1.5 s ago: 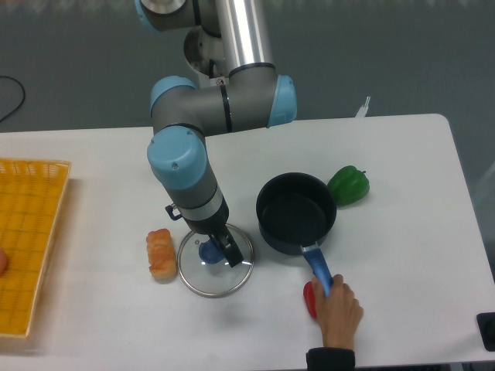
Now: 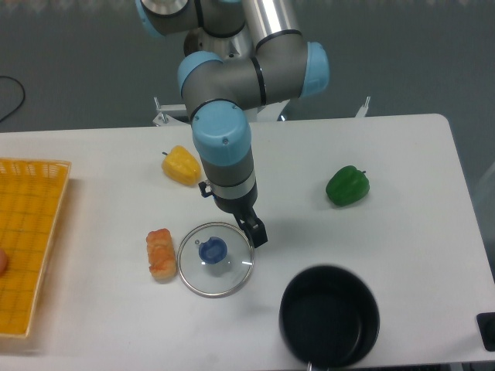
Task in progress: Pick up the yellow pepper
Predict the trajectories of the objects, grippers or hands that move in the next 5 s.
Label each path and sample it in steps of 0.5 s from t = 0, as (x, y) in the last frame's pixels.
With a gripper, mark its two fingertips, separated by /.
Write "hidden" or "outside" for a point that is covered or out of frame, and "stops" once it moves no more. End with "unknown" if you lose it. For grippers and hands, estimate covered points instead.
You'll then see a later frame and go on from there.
yellow bell pepper: (182, 165) (182, 165) (182, 165) (182, 165) (182, 165) (182, 165) (182, 165) (183, 166) (183, 167) (180, 171) (179, 179)
black pot with blue handle: (329, 319) (326, 326) (337, 304) (330, 296) (334, 299) (337, 301) (339, 299) (338, 295) stops
gripper: (255, 244)/(231, 210) (255, 235)/(233, 201) (255, 222)/(244, 185) (189, 209)/(192, 171) (170, 179)/(176, 143) (169, 182)/(175, 148) (173, 182)/(179, 148) (175, 183)/(178, 156) (179, 183)/(180, 161) (176, 185)/(177, 165) (177, 191)/(176, 170)

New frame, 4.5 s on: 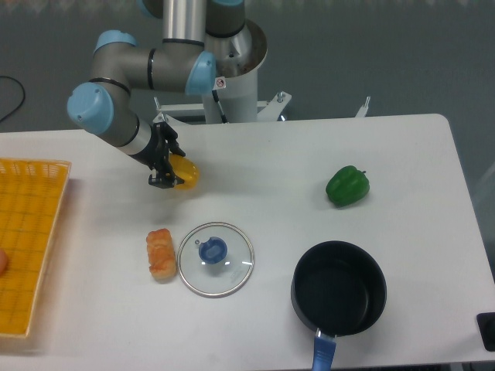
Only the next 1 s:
yellow bell pepper: (180, 171) (179, 179) (200, 186)
gripper: (176, 185)/(177, 165) (177, 191)/(176, 170) (207, 196)/(203, 175)

